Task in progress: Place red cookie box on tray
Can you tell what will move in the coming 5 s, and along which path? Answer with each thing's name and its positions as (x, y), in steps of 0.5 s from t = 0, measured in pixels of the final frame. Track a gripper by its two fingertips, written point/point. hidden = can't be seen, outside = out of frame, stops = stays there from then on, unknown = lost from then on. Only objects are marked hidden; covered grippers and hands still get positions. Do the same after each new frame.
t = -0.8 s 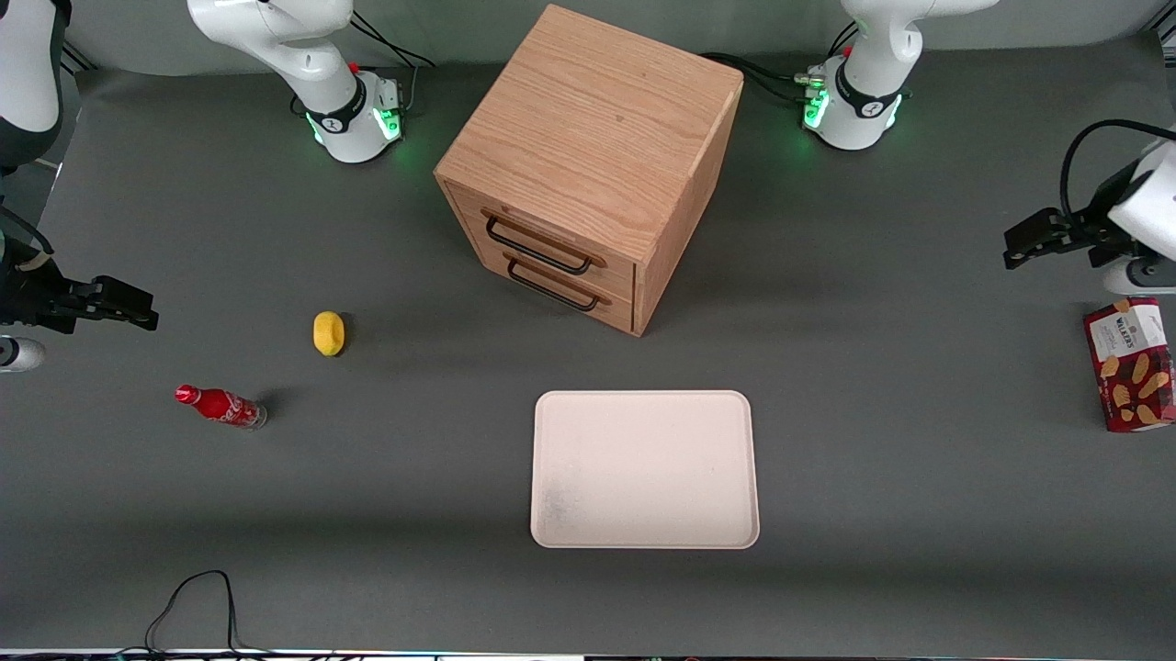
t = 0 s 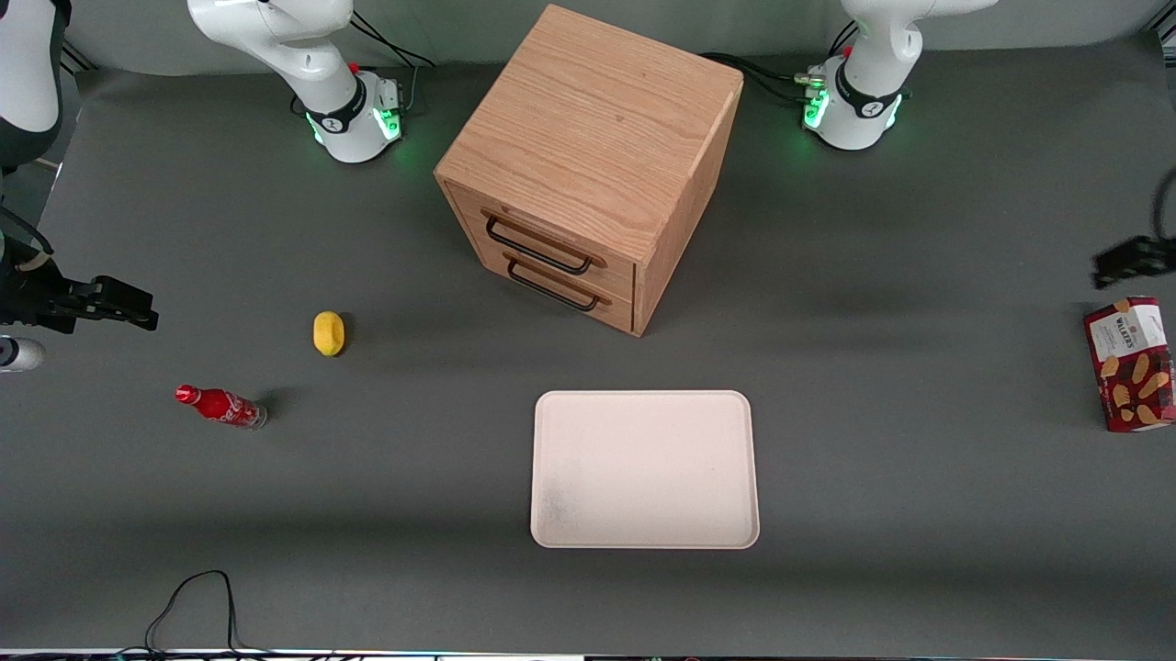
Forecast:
red cookie box: (1132, 365) (1132, 365) (1132, 365) (1140, 368) (1149, 370) (1037, 373) (847, 407) (753, 452) (740, 455) stops
gripper: (1098, 283)/outside outside (1116, 350)/(1166, 356) (1137, 360)/(1142, 361) (1155, 367)/(1157, 368) (1044, 364)/(1047, 364) (839, 400)/(841, 400) (755, 447)/(757, 447) (729, 452)/(732, 452) (733, 454)/(779, 452) (881, 354)/(950, 345)

